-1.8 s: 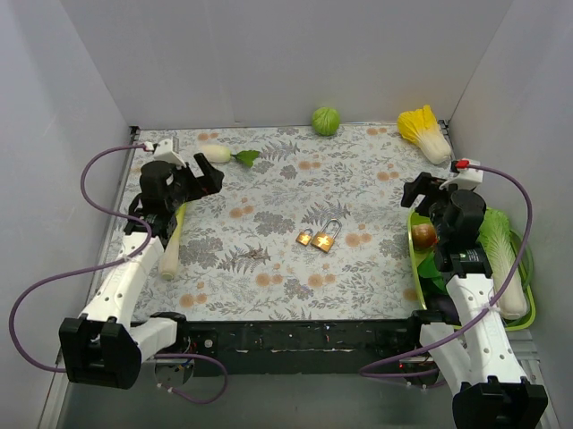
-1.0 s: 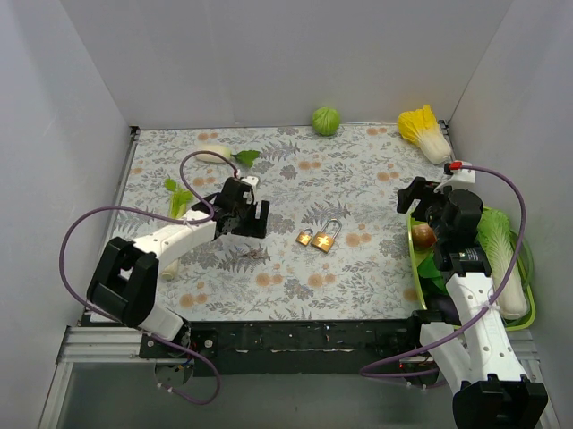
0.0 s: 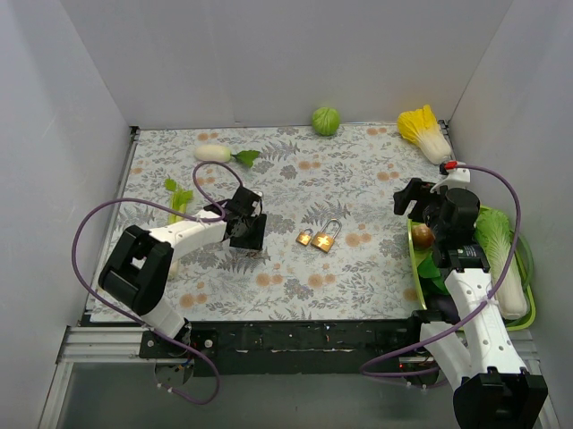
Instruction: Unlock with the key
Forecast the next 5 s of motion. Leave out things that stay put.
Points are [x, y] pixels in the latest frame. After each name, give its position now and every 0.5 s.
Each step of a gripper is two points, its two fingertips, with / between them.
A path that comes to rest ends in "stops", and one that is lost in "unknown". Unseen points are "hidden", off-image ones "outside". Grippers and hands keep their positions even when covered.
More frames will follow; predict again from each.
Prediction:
small keys on a ring: [252, 255] [253, 255] [254, 254] [258, 247] [261, 257] [262, 259] [265, 260] [271, 261] [275, 260] [287, 255] [294, 248]
robot's left gripper: [247, 246]/[260, 248] [245, 250]/[256, 251] [251, 251]/[257, 251] [258, 237]/[262, 238] [256, 249]/[267, 252] [254, 252]/[267, 256] [260, 256]/[265, 257] [267, 260]/[268, 261] [272, 256]/[274, 257] [284, 250]/[286, 251] [292, 243]/[293, 243]
robot's right gripper: [396, 193]/[421, 197] [396, 194]/[421, 198] [394, 195]/[418, 198] [372, 203]/[391, 203] [355, 209]/[373, 206] [354, 212]/[372, 209] [354, 212]/[372, 209] [354, 213]/[372, 210] [347, 217]/[365, 214] [310, 246]/[320, 235] [295, 261]/[303, 247]

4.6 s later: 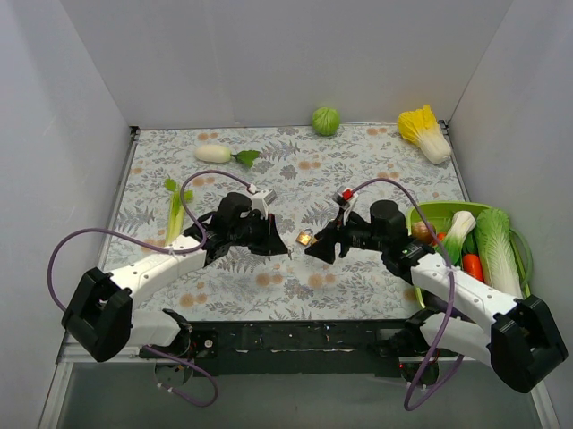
small keys on a ring: [289, 254] [295, 247] [295, 246] [296, 247] [298, 250] [300, 253] [303, 256] [302, 258] [302, 259] [299, 263] [295, 261]
robot's left gripper: [286, 249]/[288, 250] [292, 244]/[294, 244] [293, 243]/[294, 243] [292, 240]/[293, 239] [281, 241]/[296, 240] [283, 235]/[301, 240] [290, 246]/[305, 250] [294, 250]/[303, 252] [299, 251]/[303, 252] [294, 258]/[298, 258] [292, 252]/[295, 252]
robot's right gripper: [305, 249]/[314, 236] [294, 261]/[302, 246] [292, 254]/[298, 242] [294, 249]/[294, 249] [298, 252]/[298, 252] [301, 255]/[301, 255] [302, 259]/[302, 259] [302, 261]/[302, 261] [301, 263]/[301, 263] [305, 257]/[308, 253] [304, 262]/[311, 253]

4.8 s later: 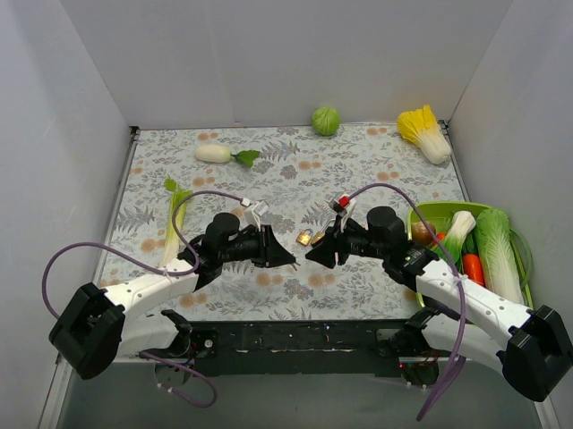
small keys on a ring: [295, 265] [294, 253] [293, 253] [292, 253] [289, 254] [291, 256] [304, 252] [317, 260] [331, 271] [342, 272] [341, 267]
robot's left gripper: [292, 258]/[295, 258] [291, 246]/[293, 246] [291, 244]/[293, 244] [290, 245]/[292, 245] [290, 245]/[292, 245] [285, 244]/[298, 246] [288, 230]/[304, 245] [301, 250]/[314, 273] [305, 253]/[319, 277] [302, 253]/[318, 277] [300, 249]/[317, 273]
robot's right gripper: [305, 255]/[311, 246] [303, 262]/[308, 254] [298, 251]/[303, 245] [295, 252]/[298, 248] [294, 252]/[295, 251] [296, 250]/[296, 250] [310, 242]/[310, 242] [322, 258]/[322, 258] [337, 272]/[337, 272] [345, 269]/[345, 269] [349, 262]/[349, 262]

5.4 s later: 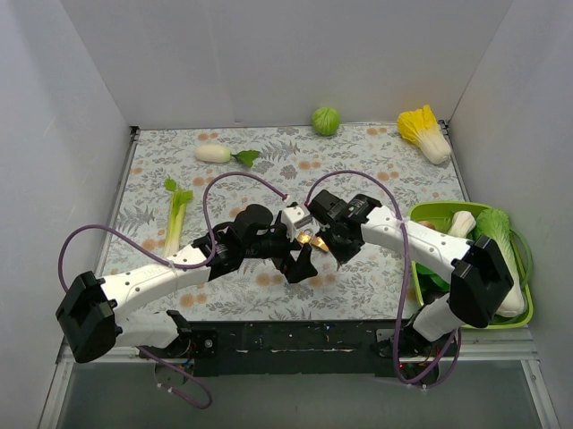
small keys on a ring: [338, 266] [343, 273] hidden hidden [309, 284] [309, 284] [307, 285] [305, 285] [299, 278] [299, 274] [306, 273]
robot's left gripper: [301, 248]/[318, 272] [301, 253]/[319, 272] [308, 243]/[325, 257] [311, 246]/[326, 260] [315, 263]/[321, 276] [315, 274]/[317, 281] [315, 277]/[316, 281] [315, 280]/[315, 282] [306, 275]/[307, 276] [299, 256]/[300, 257] [307, 268]/[308, 268]
robot's right gripper: [344, 260]/[344, 260] [347, 274]/[347, 274] [325, 251]/[325, 251] [319, 260]/[319, 260] [315, 270]/[315, 270] [315, 276]/[315, 276] [315, 276]/[315, 276] [316, 275]/[316, 275] [324, 244]/[335, 238] [334, 241]/[352, 241] [339, 231]/[355, 233]

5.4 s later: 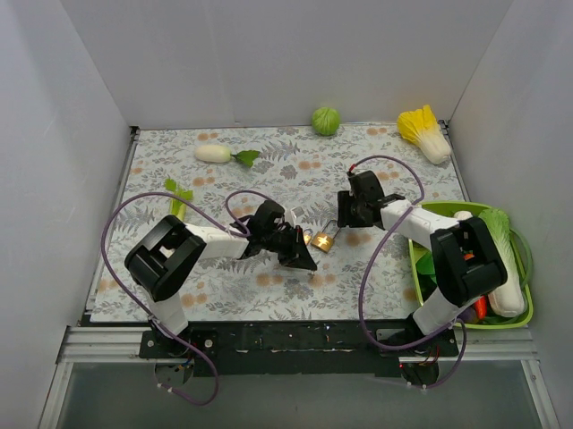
small keys on a ring: [312, 272] [309, 270] [306, 268] [306, 268] [294, 254] [281, 237] [277, 237] stops
robot's left gripper: [316, 268]/[317, 267] [315, 270]/[316, 269] [312, 267]/[314, 267] [308, 264]/[309, 263] [309, 259]/[310, 258] [284, 234]/[285, 234] [279, 233]/[280, 233] [278, 230]/[279, 230] stops
robot's right gripper: [338, 223]/[353, 223] [337, 219]/[343, 217] [340, 221]/[340, 221] [343, 223]/[343, 223] [344, 232]/[350, 232] [328, 232]/[338, 223] [321, 247]/[326, 232] [327, 255]/[331, 239] [321, 253]/[323, 237] [311, 248]/[312, 233] [313, 252]/[317, 227]

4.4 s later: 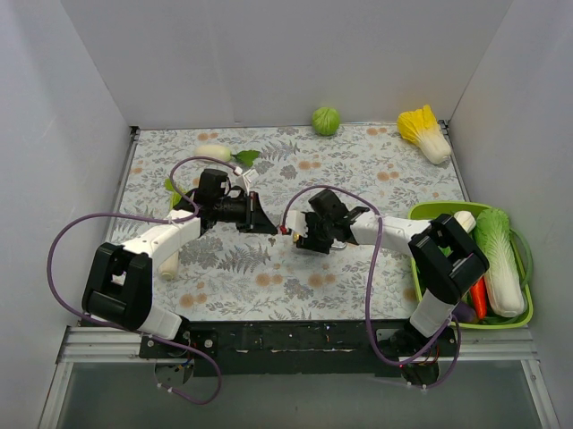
small keys on a ring: [274, 236] [273, 235] [272, 234] [272, 234] [272, 236] [280, 255] [284, 270] [284, 275] hidden hidden hidden
robot's left gripper: [277, 231]/[278, 231] [275, 231]/[276, 230] [274, 230]/[275, 230] [274, 230]/[275, 230] [274, 232]/[275, 232] [282, 253]/[283, 253] [289, 267]/[290, 267] [292, 274]/[292, 274] stops
robot's right gripper: [311, 248]/[312, 233] [311, 252]/[315, 227] [316, 244]/[320, 220] [315, 248]/[318, 225] [314, 245]/[315, 229] [316, 258]/[318, 242] [313, 272]/[312, 254] [312, 273]/[310, 255] [308, 279]/[305, 260] stops

